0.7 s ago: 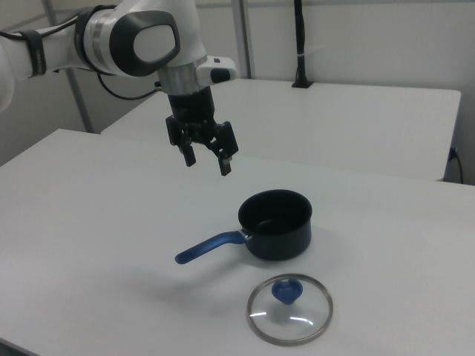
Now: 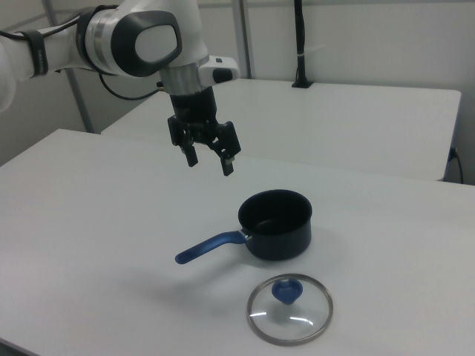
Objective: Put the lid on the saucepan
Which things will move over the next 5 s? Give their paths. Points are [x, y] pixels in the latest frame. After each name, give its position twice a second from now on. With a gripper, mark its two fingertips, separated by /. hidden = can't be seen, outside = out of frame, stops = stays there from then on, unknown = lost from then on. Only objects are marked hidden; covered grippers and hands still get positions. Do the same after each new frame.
glass lid with blue knob: [289, 308] [289, 308] [289, 308] [290, 307] [292, 305] [293, 304] [298, 276] [298, 237] [285, 225] [272, 213] [269, 209]
gripper: [229, 173]/[197, 166] [281, 204]/[243, 200] [311, 255]/[268, 255] [304, 282]/[262, 281] [308, 292]/[272, 294] [306, 295]/[275, 297] [313, 268]/[281, 271] [312, 213]/[282, 215] [284, 194]/[259, 194] [276, 196]/[251, 196] [280, 199]/[254, 199]

